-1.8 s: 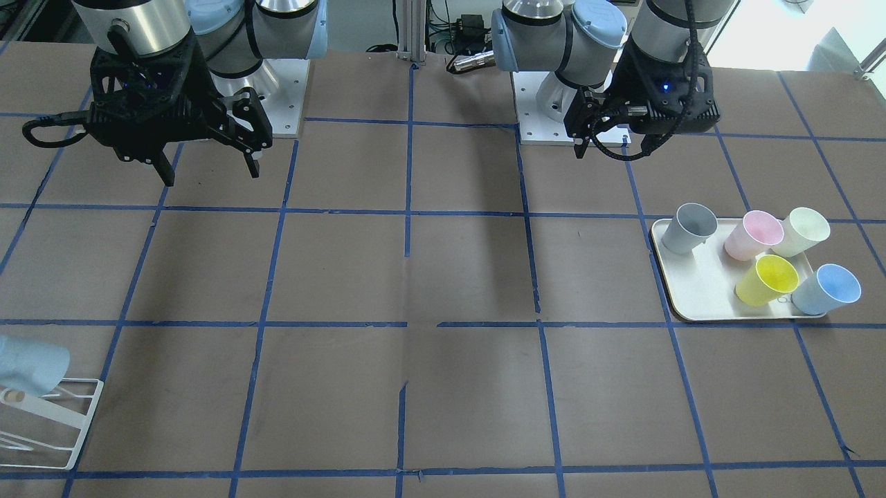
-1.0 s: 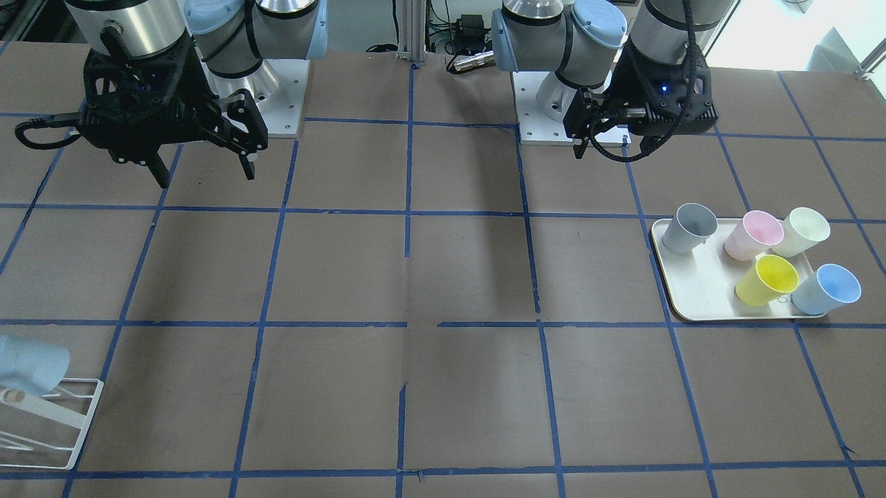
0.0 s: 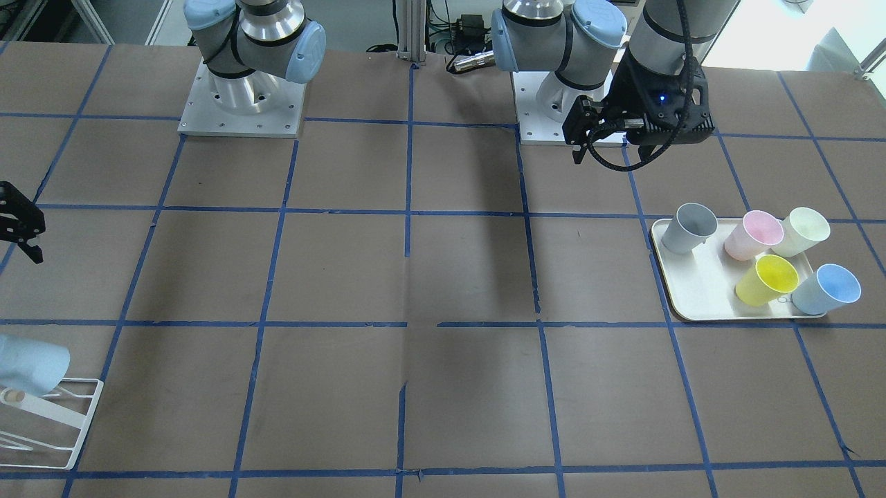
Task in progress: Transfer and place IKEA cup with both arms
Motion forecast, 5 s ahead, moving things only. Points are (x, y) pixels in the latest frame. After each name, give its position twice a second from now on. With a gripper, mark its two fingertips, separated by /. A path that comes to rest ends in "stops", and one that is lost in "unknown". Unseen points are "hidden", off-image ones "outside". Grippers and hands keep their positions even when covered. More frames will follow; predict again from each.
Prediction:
light blue cup: (28, 364) (28, 364) (28, 364) (28, 365) (28, 367) (24, 366) (10, 356) (46, 327) (110, 288) (172, 249) (228, 214)
robot's left gripper: (638, 157)/(578, 160) (637, 157)/(578, 160) (638, 151)/(578, 153) (628, 156)/(570, 157) (584, 166)/(530, 157) (540, 167)/(497, 143) (494, 158)/(467, 121) (465, 147)/(453, 99) (448, 145)/(452, 102) (438, 141)/(449, 113) (434, 144)/(442, 108)
robot's right gripper: (36, 256)/outside (29, 283)/outside (16, 318)/outside (26, 328)/outside (33, 331)/outside (32, 336)/outside (9, 332)/outside outside (80, 244)/(39, 280) (174, 217)/(150, 249) (257, 171)/(249, 200)

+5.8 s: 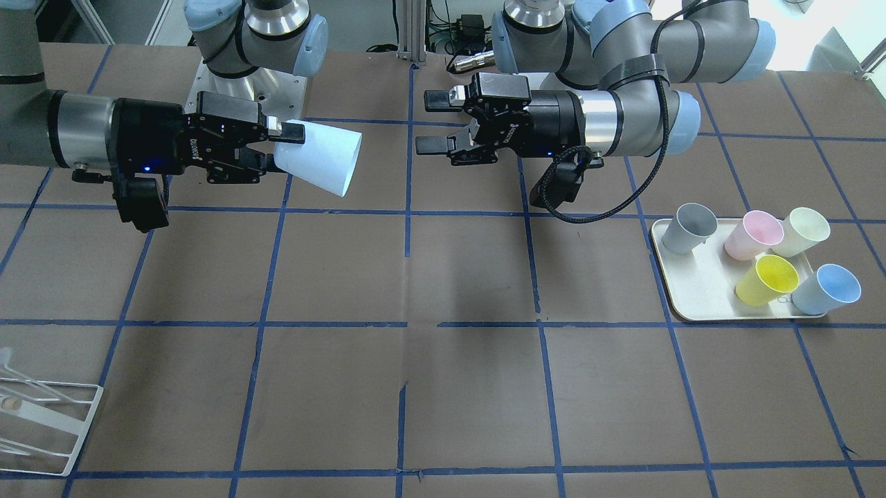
light blue cup: (318, 156) (362, 140) (390, 130) (390, 130) (391, 129) (392, 123) (407, 133) (428, 149) (486, 183) (576, 233) (656, 257)
robot's left gripper: (408, 149)/(416, 110) (396, 143)/(402, 103) (392, 133)/(398, 91) (389, 123)/(395, 82) (382, 115)/(384, 95) (381, 106)/(382, 99) (383, 104)/(384, 100) (412, 127)/(412, 125) (461, 190)/(460, 189) (544, 243)/(543, 243) (653, 255)/(651, 255)
robot's right gripper: (339, 117)/(333, 145) (374, 107)/(366, 137) (377, 109)/(369, 138) (377, 109)/(369, 138) (377, 109)/(369, 138) (377, 106)/(369, 136) (372, 98)/(360, 141) (369, 104)/(357, 148) (358, 110)/(338, 156) (301, 157)/(262, 195) (239, 175)/(183, 205)

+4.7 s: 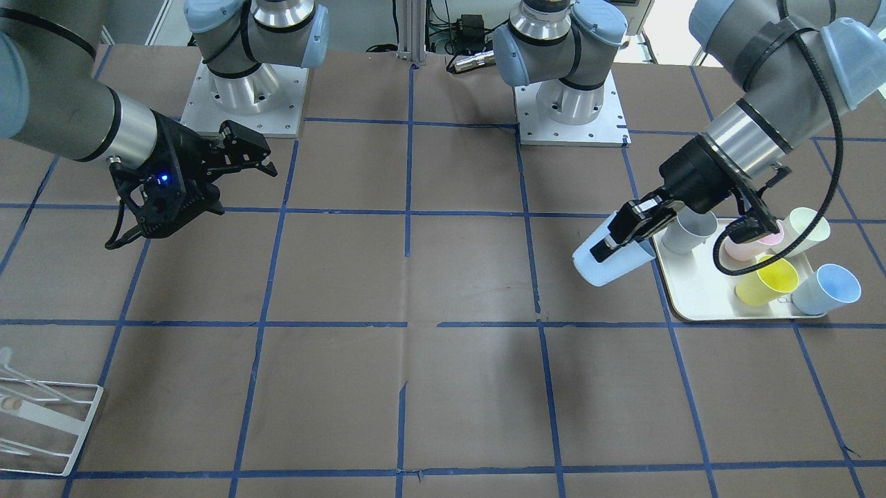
light blue cup: (612, 253) (685, 260) (729, 267) (720, 275) (711, 282) stops
robot's left gripper: (587, 256)/(586, 256) (687, 251)/(685, 251) (716, 267)/(714, 267) (711, 282)/(709, 282) (704, 286)/(702, 286) (698, 284)/(692, 284) (725, 277)/(679, 275) (756, 247)/(700, 246) (704, 195)/(640, 195) (638, 157)/(575, 154) (643, 147)/(578, 144)
robot's right gripper: (273, 169)/(226, 203) (228, 175)/(164, 201) (250, 179)/(178, 192) (259, 200)/(182, 205) (264, 203)/(187, 209) (267, 189)/(193, 188) stops

